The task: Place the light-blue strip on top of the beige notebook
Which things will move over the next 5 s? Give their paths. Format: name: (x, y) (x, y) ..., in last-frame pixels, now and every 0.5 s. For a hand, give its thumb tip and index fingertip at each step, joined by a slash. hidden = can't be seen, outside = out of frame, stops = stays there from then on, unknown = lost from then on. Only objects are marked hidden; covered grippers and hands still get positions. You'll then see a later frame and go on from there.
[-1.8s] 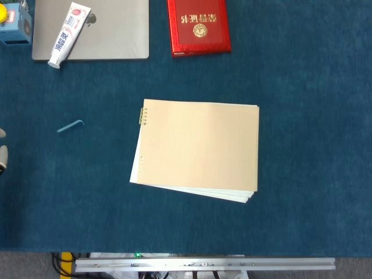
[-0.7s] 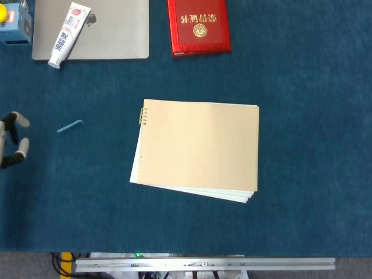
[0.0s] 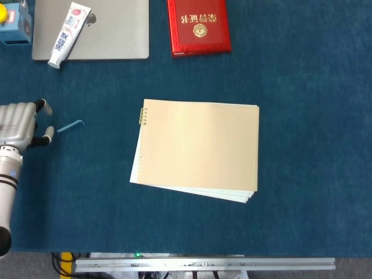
light-blue paper strip: (71, 125) (71, 125) (71, 125) (71, 125) (71, 125) (71, 125) (71, 125) (74, 123) (100, 129) (129, 138) (148, 145)
silver robot hand: (51, 128)/(51, 113) (60, 132)/(58, 117) (65, 133)/(62, 119) (68, 132)/(65, 121) (68, 130)/(66, 123) (68, 128)/(67, 124) (69, 128)/(68, 125) (72, 126)/(71, 124) (97, 131)/(97, 128) (125, 140)/(126, 136) (143, 147)/(144, 143)

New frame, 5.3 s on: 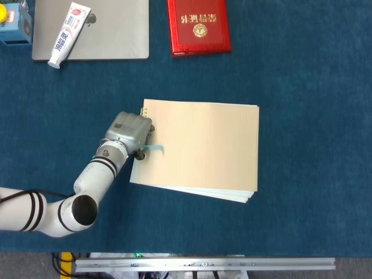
light-blue paper strip: (151, 148) (157, 138) stops
silver robot hand: (146, 149)/(148, 145) (151, 145)/(156, 134) (149, 147)/(156, 136) (152, 159)/(161, 145) (156, 160)/(166, 143) (158, 164)/(168, 147) (160, 167)/(169, 151) (161, 165)/(170, 149) (162, 163)/(170, 147) (159, 161)/(168, 146) (156, 161)/(165, 144)

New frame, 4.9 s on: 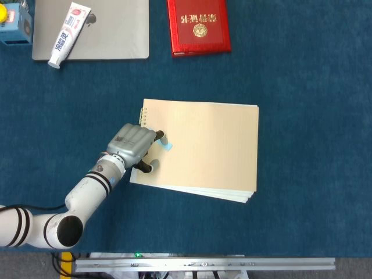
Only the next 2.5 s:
silver robot hand: (156, 160)/(165, 144) (156, 162)/(165, 146) (158, 164)/(167, 148) (150, 158)/(158, 141) (125, 139)/(132, 119) (64, 127)/(67, 100)

